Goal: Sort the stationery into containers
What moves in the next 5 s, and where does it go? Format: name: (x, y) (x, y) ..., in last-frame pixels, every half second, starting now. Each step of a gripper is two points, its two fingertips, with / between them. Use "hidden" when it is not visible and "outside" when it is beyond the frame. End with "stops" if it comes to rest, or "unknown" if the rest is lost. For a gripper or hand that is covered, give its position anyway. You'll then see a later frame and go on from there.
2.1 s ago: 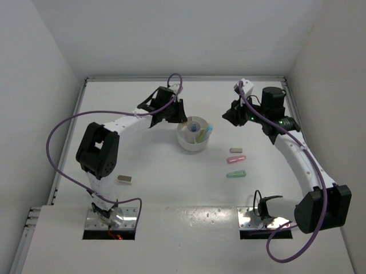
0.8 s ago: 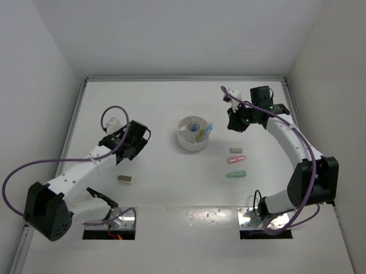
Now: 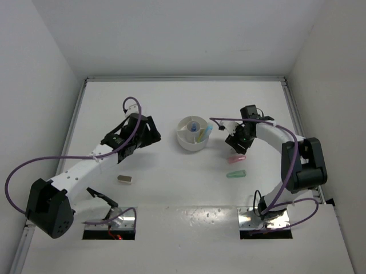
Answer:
small grey eraser: hidden hidden (239, 150) (206, 102) (179, 99) (179, 115) (181, 124) stops
robot's left gripper: (146, 139)/(159, 135) (145, 142)/(159, 138) (143, 142)/(156, 137) (142, 141)/(154, 135) (141, 146)/(154, 140) (140, 149)/(153, 144) (140, 149)/(153, 144) (140, 150)/(152, 144) (137, 150)/(139, 149) (123, 174)/(130, 162) (122, 190)/(128, 178)
robot's right gripper: (238, 152)/(242, 143) (232, 153)/(236, 145) (235, 148)/(235, 147) (205, 97)/(207, 96) (177, 95)/(178, 95) (176, 112)/(177, 111) (178, 121)/(179, 120) (177, 124)/(182, 118) (180, 114)/(180, 113) (199, 112)/(208, 101) (208, 122)/(218, 111)

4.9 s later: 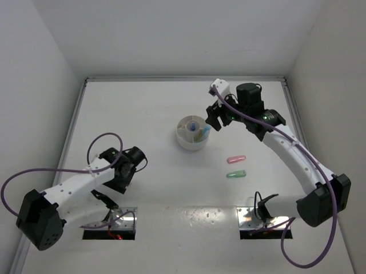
tan eraser: hidden hidden (125, 180) (145, 154) (172, 129) (182, 131) (185, 134) (185, 135) (188, 137) stops
robot's left gripper: (123, 189)/(129, 177) (122, 188)/(128, 177) (120, 188)/(124, 177) (124, 178)/(126, 173) (171, 129)/(175, 124) (181, 132)/(184, 128) (181, 133)/(185, 129) (181, 135)/(185, 131) (181, 136)/(187, 130) (148, 128)/(167, 120) (124, 135)/(145, 131)
robot's right gripper: (207, 120)/(217, 109) (210, 124)/(221, 113) (211, 124)/(221, 113) (211, 125)/(222, 114) (224, 122)/(225, 122) (228, 121)/(228, 120) (228, 120)/(229, 120) (228, 120)/(229, 120) (229, 121)/(229, 120) (228, 148)/(235, 133) (235, 162)/(233, 148)

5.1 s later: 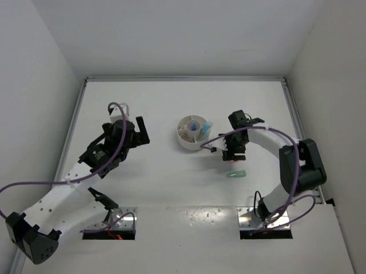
pink highlighter: (236, 159) (236, 159) (236, 159) hidden (197, 104) (196, 105) (198, 111) (200, 120) (202, 123) stops
robot's left gripper: (124, 135)/(145, 131) (124, 133)/(146, 130) (125, 132)/(146, 129) (125, 132)/(147, 129) (126, 133)/(147, 130) (126, 133)/(147, 130) (126, 133)/(147, 130) (127, 133)/(148, 130) (137, 131)/(138, 131) (130, 128)/(147, 125) (131, 127)/(148, 125)
robot's right gripper: (234, 160)/(231, 147) (234, 164)/(230, 152) (233, 162)/(232, 157) (222, 124)/(223, 120) (197, 95)/(199, 94) (193, 102)/(195, 101) (195, 109)/(197, 107) (195, 116)/(200, 112) (212, 101)/(212, 100) (235, 174)/(237, 161) (238, 182)/(237, 169)

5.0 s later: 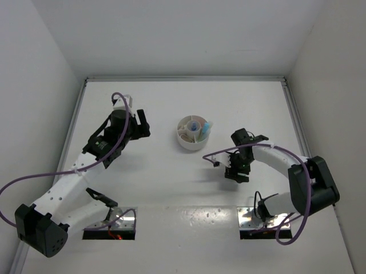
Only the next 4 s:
green highlighter: hidden hidden hidden (199, 105) (195, 109) (197, 115) (200, 122) stops
robot's left gripper: (131, 127)/(148, 125) (131, 127)/(148, 125) (131, 127)/(148, 125) (131, 128)/(148, 126) (131, 128)/(148, 126) (131, 128)/(148, 126) (131, 128)/(149, 126) (137, 122)/(155, 121) (134, 122)/(154, 121)
robot's right gripper: (238, 182)/(237, 169) (236, 176)/(236, 170) (217, 140)/(218, 136) (194, 104)/(196, 102) (194, 110)/(196, 108) (196, 116)/(199, 114) (195, 118)/(200, 113) (223, 111)/(238, 103) (239, 135)/(259, 129)

